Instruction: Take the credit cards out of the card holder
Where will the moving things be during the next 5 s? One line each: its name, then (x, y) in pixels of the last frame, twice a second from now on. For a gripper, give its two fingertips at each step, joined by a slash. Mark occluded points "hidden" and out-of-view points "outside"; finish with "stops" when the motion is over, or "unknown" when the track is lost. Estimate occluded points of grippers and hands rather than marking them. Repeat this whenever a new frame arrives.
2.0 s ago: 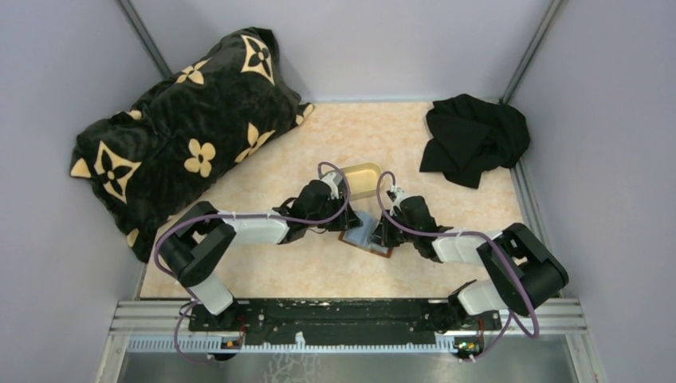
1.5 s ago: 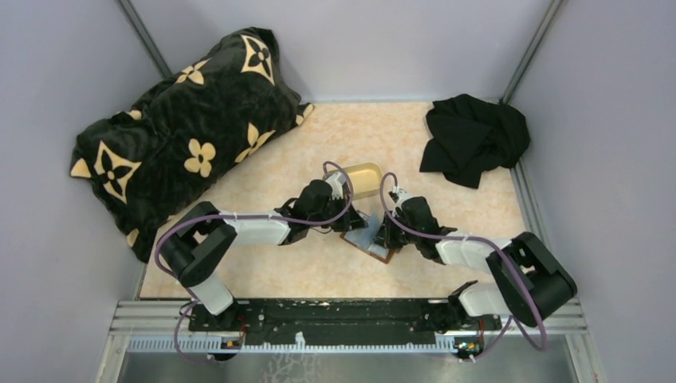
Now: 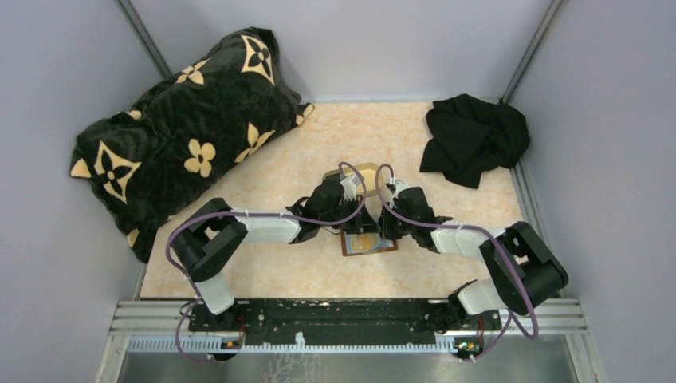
brown card holder with clear sleeves: (369, 238) (360, 241) (358, 241) (357, 241) (354, 241) (351, 241) (349, 238) (347, 236) stops
gold credit card: hidden (368, 237) (368, 236) (366, 236) (364, 238) (362, 239) (361, 238) (360, 237) (359, 236) (356, 236) (351, 236)
gold credit card: (361, 238) (352, 244) (349, 244) (348, 244) (345, 243) (342, 242) (340, 239) (337, 236) stops
robot's left gripper: (381, 230)/(381, 230) (383, 233)/(383, 233) (367, 225)/(371, 225) (352, 248)/(356, 247) (352, 243)/(361, 241) (351, 242)/(358, 241) (353, 240)/(359, 239) (355, 235)/(360, 234) (357, 236)/(362, 234) (363, 237)/(366, 235) (353, 239)/(356, 238)
robot's right gripper: (374, 231)/(374, 231) (382, 216)/(382, 216) (379, 226)/(379, 226) (377, 230)/(377, 230) (377, 236)/(377, 236) (376, 239)/(376, 239) (374, 238)/(374, 238) (370, 238)/(370, 238) stops

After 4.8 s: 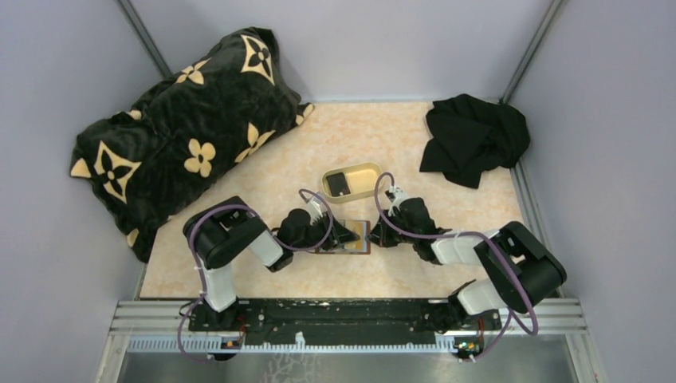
gold credit card: (354, 236) (346, 237) (342, 237) (336, 231) (330, 221) (335, 219) (341, 217) (341, 216) (342, 221) (341, 215) (339, 190)
robot's left gripper: (357, 238)/(359, 237) (348, 240)/(351, 238) (341, 239)/(343, 238) (332, 238)/(332, 238) (322, 219)/(322, 219) (333, 222)/(333, 222) (338, 221)/(338, 221) (339, 218)/(339, 218) (341, 226)/(341, 226) (341, 229)/(342, 228) (329, 237)/(331, 234)
robot's right gripper: (367, 238)/(367, 238) (366, 237)/(366, 237) (365, 237)/(365, 237) (364, 237)/(364, 237) (365, 238)/(365, 238) (351, 215)/(354, 214) (348, 217)/(349, 216) (348, 213)/(348, 213) (348, 219)/(348, 219) (348, 220)/(348, 220) (343, 181)/(343, 181)

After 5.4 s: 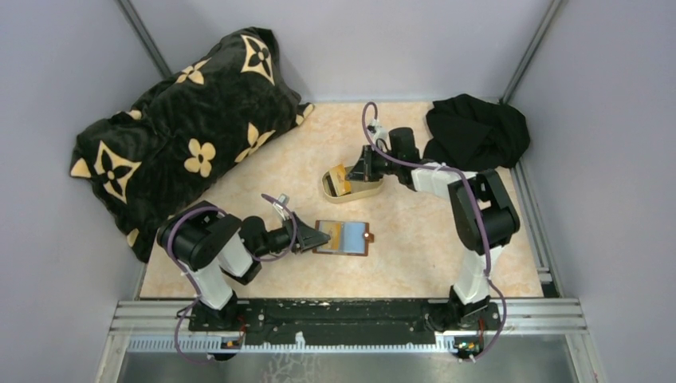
brown card holder with clear sleeves: (341, 238) (341, 238) (341, 238) (341, 238) (341, 238) (341, 238) (341, 238) (341, 238) (341, 238) (344, 239) (354, 242)
gold credit card: (332, 237) (332, 237) (332, 237) (332, 237) (332, 237) (332, 237) (332, 237) (332, 237) (332, 237) (335, 238) (345, 242)
robot's right gripper: (346, 177)/(346, 177) (348, 179)/(348, 179) (349, 179)/(349, 179) (347, 182)/(350, 182) (351, 177)/(351, 177) (353, 179)/(353, 179) (347, 185)/(347, 185) (352, 175)/(352, 175) (356, 167)/(356, 167) (354, 238)/(356, 237) (352, 236)/(353, 235)

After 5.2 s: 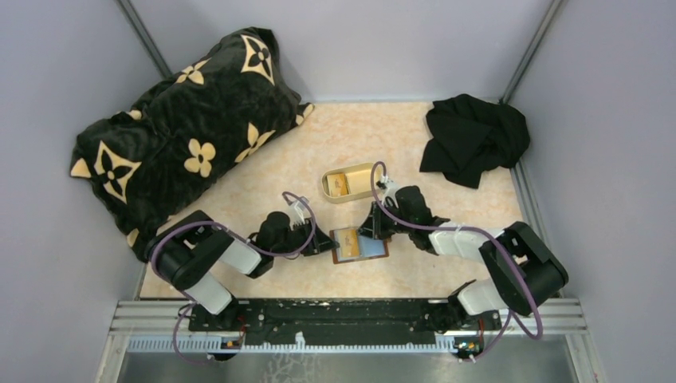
robot's right gripper: (357, 232)/(358, 231) (359, 247)/(360, 247) (355, 244)/(359, 243) (353, 249)/(355, 248) (352, 252)/(353, 252) (349, 246)/(351, 245) (348, 243)/(351, 242) (350, 236)/(353, 235) stops

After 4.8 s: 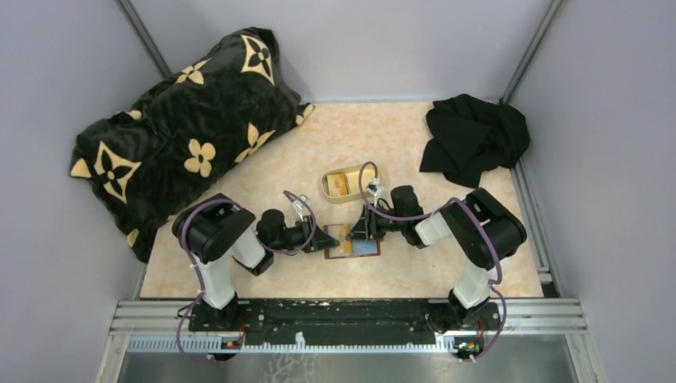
brown card holder with clear sleeves: (352, 241) (349, 242) (348, 243) (345, 247) (343, 251) (342, 252) (344, 250) (346, 248) (349, 246) stops
gold credit card: (341, 240) (340, 242) (338, 245) (335, 249) (333, 253) (333, 254) (335, 253) (337, 251) (339, 248) stops
robot's left gripper: (337, 243)/(339, 242) (337, 246)/(339, 245) (338, 248)/(340, 248) (338, 250)/(340, 249) (334, 245)/(335, 244) (322, 260)/(325, 260) (324, 263)/(327, 262) (326, 261)/(328, 260) (327, 255)/(330, 254) (328, 254)/(330, 253) (330, 250)/(332, 249)
robot's right gripper: (347, 237)/(350, 236) (343, 238)/(346, 238) (341, 239)/(343, 240) (337, 244)/(339, 244) (335, 248)/(337, 248) (335, 248)/(336, 248) (335, 248)/(336, 247) (337, 248)/(338, 248) (338, 251)/(340, 251) (335, 253)/(337, 253) (341, 251)/(343, 251)

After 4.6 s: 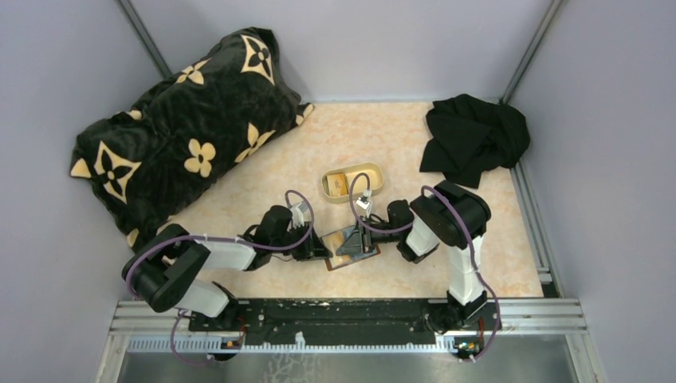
gold credit card: (340, 248) (343, 245) (348, 243) (354, 241) (357, 238) (366, 221) (363, 191) (351, 172) (345, 178) (340, 180) (338, 183)
robot's right gripper: (335, 253)/(337, 253) (342, 251)/(344, 251) (348, 249)/(350, 249) (354, 245)/(356, 245) (360, 239)/(360, 239) (372, 228)/(372, 228) (365, 192)/(365, 192) (353, 171)/(353, 171) (347, 181)/(347, 181) (342, 182)/(342, 182) (341, 186)/(341, 186)

